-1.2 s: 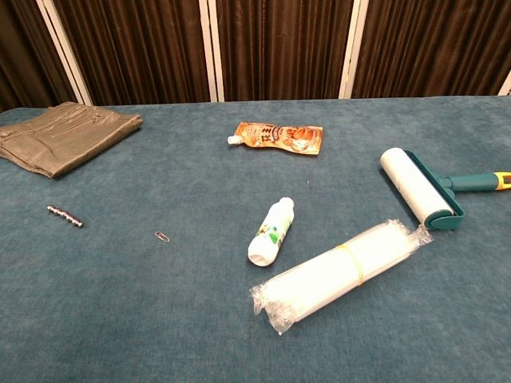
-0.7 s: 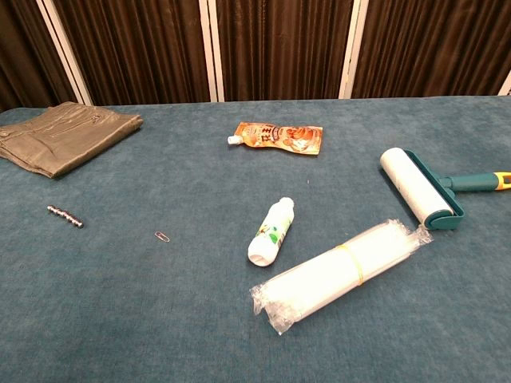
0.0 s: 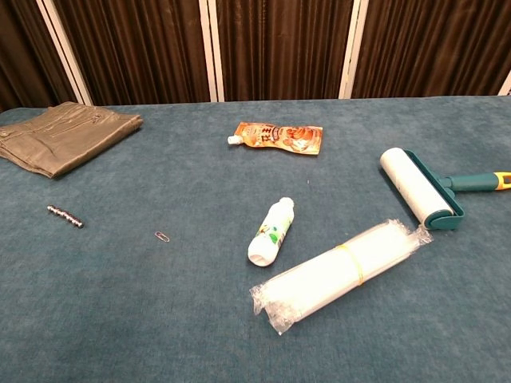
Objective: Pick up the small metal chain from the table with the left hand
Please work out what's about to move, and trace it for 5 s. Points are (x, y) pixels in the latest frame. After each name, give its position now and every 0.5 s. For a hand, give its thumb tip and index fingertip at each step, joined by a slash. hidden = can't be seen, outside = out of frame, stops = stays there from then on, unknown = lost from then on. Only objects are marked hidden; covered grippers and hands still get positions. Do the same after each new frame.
small metal bead chain: (65, 216) (65, 216) (65, 216) (65, 216) (65, 216) (65, 217) (66, 216) (71, 212) (92, 202) (108, 200) (133, 201)
left robot hand: outside outside (30, 216)/(42, 199) (57, 224)/(65, 211) (73, 227)/(79, 216) (78, 228)/(82, 220) (80, 229)/(82, 223) (82, 223)/(85, 216) (86, 201)/(90, 194) (93, 192)/(97, 185) (117, 192)/(121, 185)

